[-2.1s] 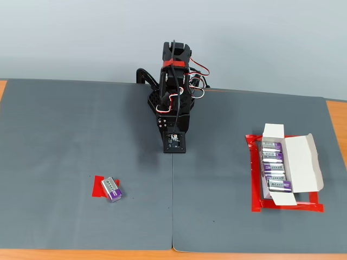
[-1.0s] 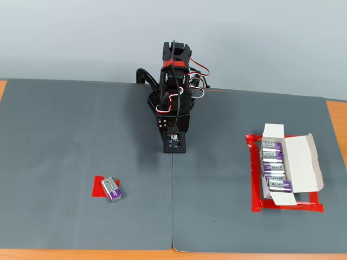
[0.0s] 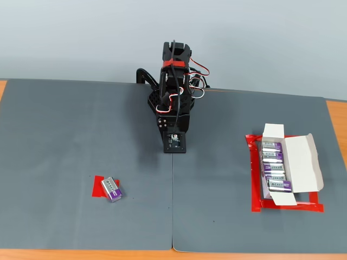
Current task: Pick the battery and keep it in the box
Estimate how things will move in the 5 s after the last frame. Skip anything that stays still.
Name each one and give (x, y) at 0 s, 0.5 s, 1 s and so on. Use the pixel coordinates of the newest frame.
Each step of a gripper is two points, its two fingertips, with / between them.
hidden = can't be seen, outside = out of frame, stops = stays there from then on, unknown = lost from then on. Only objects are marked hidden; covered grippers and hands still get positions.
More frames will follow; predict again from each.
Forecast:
gripper: (170, 152)/(170, 152) (170, 152)/(170, 152) (165, 154)/(165, 154) (141, 163)/(141, 163) (122, 170)/(122, 170) (118, 178)/(111, 178) (119, 181)/(102, 181) (116, 184)/(99, 186) (122, 187)/(106, 189) (123, 186)/(106, 189) (117, 188)/(101, 189)

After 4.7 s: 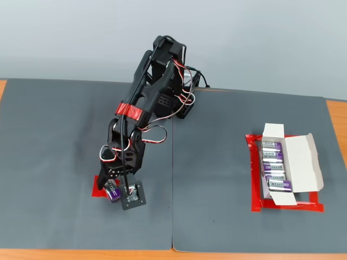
purple and silver 9V battery: (111, 190) (111, 190) (111, 190) hidden hidden hidden (170, 193) (234, 180) (273, 161) (277, 157) (277, 158)
gripper: (123, 186)/(106, 189) (118, 189)/(101, 190) (116, 187)/(99, 188) (116, 187)/(107, 188) (116, 187)/(108, 188) (125, 194)/(117, 194) (168, 195)/(160, 196) (231, 180)/(226, 184) (270, 162)/(268, 167) (277, 156)/(276, 161) (274, 157)/(274, 162)

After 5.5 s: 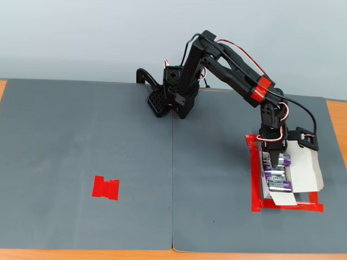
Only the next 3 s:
purple and silver 9V battery: (277, 159) (275, 165) stops
gripper: (276, 158)/(276, 164) (278, 159)/(277, 167) (287, 150)/(287, 150) (250, 150)/(250, 150) (193, 150)/(193, 150) (175, 155)/(175, 155) (173, 165)/(173, 165)

